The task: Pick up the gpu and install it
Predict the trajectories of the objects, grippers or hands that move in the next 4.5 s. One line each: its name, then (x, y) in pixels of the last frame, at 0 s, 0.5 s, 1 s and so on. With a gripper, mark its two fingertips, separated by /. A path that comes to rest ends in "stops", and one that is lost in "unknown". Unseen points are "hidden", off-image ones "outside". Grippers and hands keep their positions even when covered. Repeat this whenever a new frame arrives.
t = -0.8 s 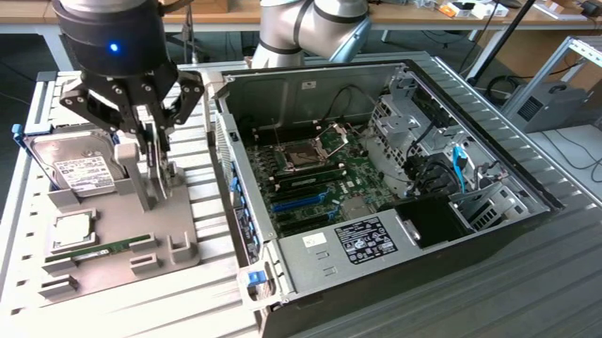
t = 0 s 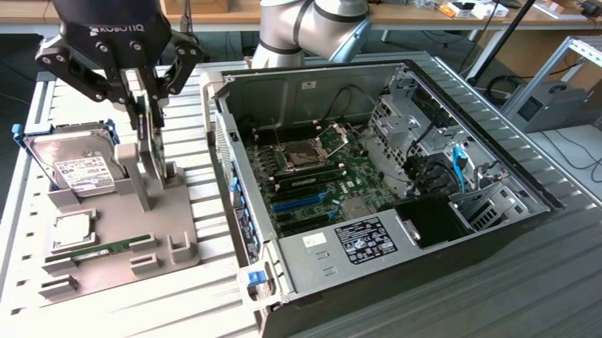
graphics card: (150, 136) (149, 131) (150, 127) (158, 126) (174, 123) (193, 119) (212, 116) (231, 113) (251, 109) (266, 107)
gripper: (156, 120)/(140, 122) (155, 116)/(138, 118) (154, 114)/(137, 116) (161, 113)/(144, 115) (177, 111)/(161, 113) (196, 108)/(180, 110) (211, 106)/(196, 108) (234, 103)/(220, 104) (250, 100)/(236, 102) (270, 98)/(256, 99)

